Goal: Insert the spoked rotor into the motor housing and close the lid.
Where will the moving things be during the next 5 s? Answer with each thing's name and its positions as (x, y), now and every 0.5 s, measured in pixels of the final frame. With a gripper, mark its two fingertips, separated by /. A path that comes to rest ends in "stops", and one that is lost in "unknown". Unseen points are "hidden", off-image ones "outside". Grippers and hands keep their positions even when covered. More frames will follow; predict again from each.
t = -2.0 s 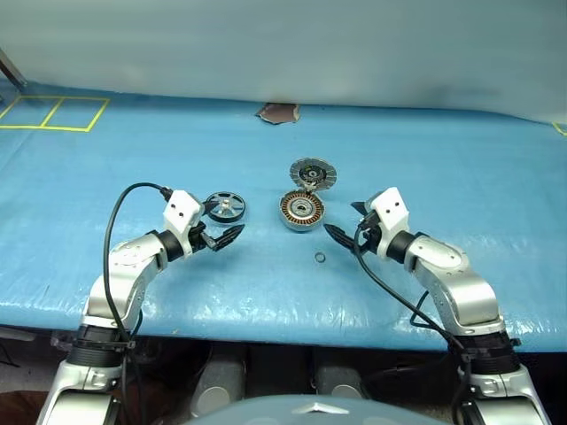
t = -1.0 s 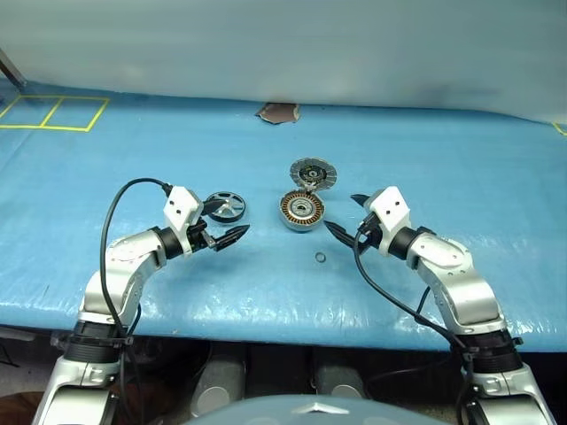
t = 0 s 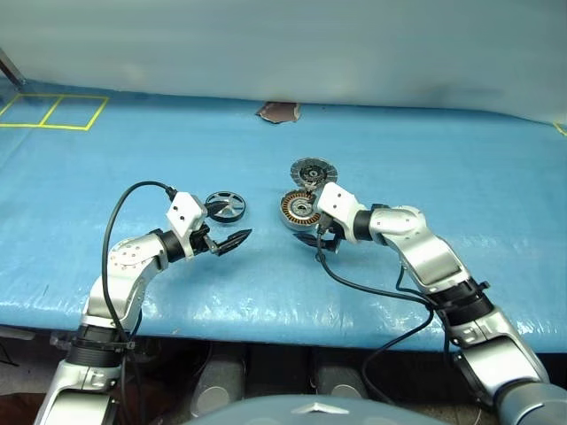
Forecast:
motor housing with hinged lid: (303, 205) (301, 205) (300, 205) (296, 211) (281, 227) (268, 229) (266, 228) (268, 228) stops
small metal ring: (320, 258) (318, 257) (318, 257) (315, 257) (313, 258) (311, 258) (312, 258) (314, 258) (316, 259) (313, 244) (310, 227)
left gripper: (229, 203)/(252, 229) (226, 209)/(250, 235) (226, 209)/(250, 235) (227, 212)/(251, 238) (223, 216)/(248, 241) (220, 216)/(246, 240) (223, 217)/(248, 242) (230, 220)/(251, 245) (236, 222)/(255, 249) (233, 223)/(253, 250) (230, 224)/(250, 252)
right gripper: (307, 202)/(293, 235) (293, 206)/(289, 239) (298, 205)/(294, 240) (297, 208)/(295, 234) (282, 223)/(279, 252) (267, 227)/(260, 261) (275, 231)/(261, 261) (299, 238)/(282, 263) (323, 244)/(302, 265) (318, 235)/(303, 251) (313, 221)/(304, 230)

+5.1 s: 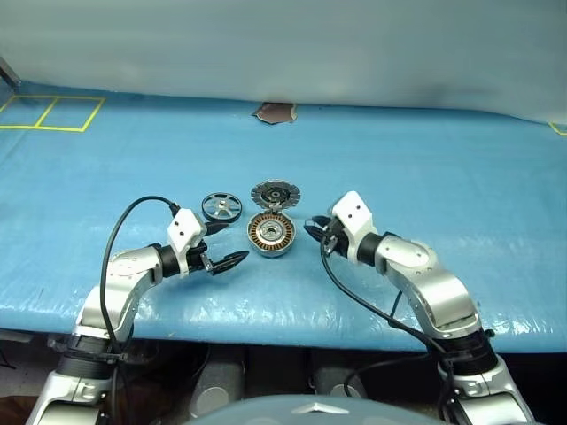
small metal ring: (309, 223) (270, 228) (267, 231) stops
right gripper: (312, 219)/(304, 226) (276, 222)/(268, 229) (272, 226)/(264, 233) (271, 226)/(263, 233) (271, 225)/(264, 231) (271, 224)/(264, 230) (271, 223)/(264, 229) (270, 224)/(264, 230) stops

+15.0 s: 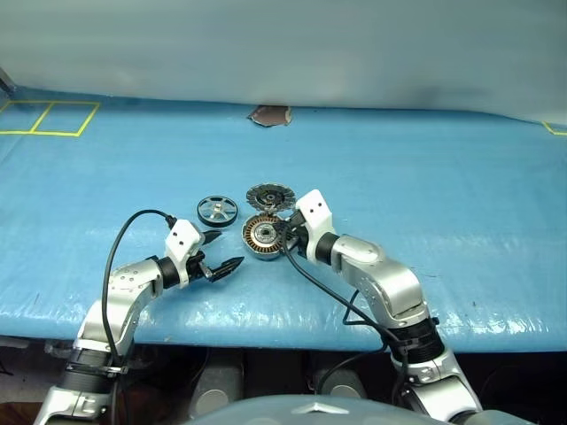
left gripper: (222, 232)/(245, 257) (211, 227)/(237, 243) (203, 203)/(229, 221) (192, 181)/(221, 205) (193, 175)/(211, 197) (203, 179)/(206, 202) (206, 191)/(202, 214) (213, 193)/(215, 216) (213, 188)/(217, 210) (213, 190)/(213, 209) (210, 192)/(209, 209)
right gripper: (278, 221)/(272, 226) (280, 223)/(274, 228) (281, 224)/(275, 229) (283, 226)/(276, 230) (288, 223)/(283, 227) (291, 220)/(287, 224) (293, 220)/(289, 223) stops

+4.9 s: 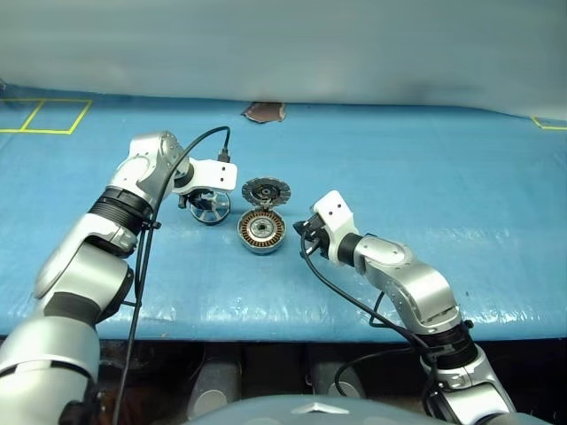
spoked rotor: (210, 206) (207, 208) (210, 216) (212, 224) (227, 225) (246, 218) (250, 216) (252, 216) (253, 218) (252, 219) (257, 217)
left gripper: (211, 191)/(210, 208) (208, 197)/(206, 213) (210, 205)/(207, 222) (212, 214)/(209, 230) (227, 214)/(224, 231) (245, 208)/(243, 224) (249, 207)/(247, 222) (252, 207)/(250, 222) (253, 209)/(251, 224) (253, 209)/(250, 225) (258, 206)/(255, 222)
right gripper: (297, 221)/(293, 225) (298, 220)/(293, 224) (298, 217)/(294, 220) (299, 213)/(295, 217) (301, 216)/(298, 220) (302, 224)/(299, 228) (302, 229)/(299, 233) stops

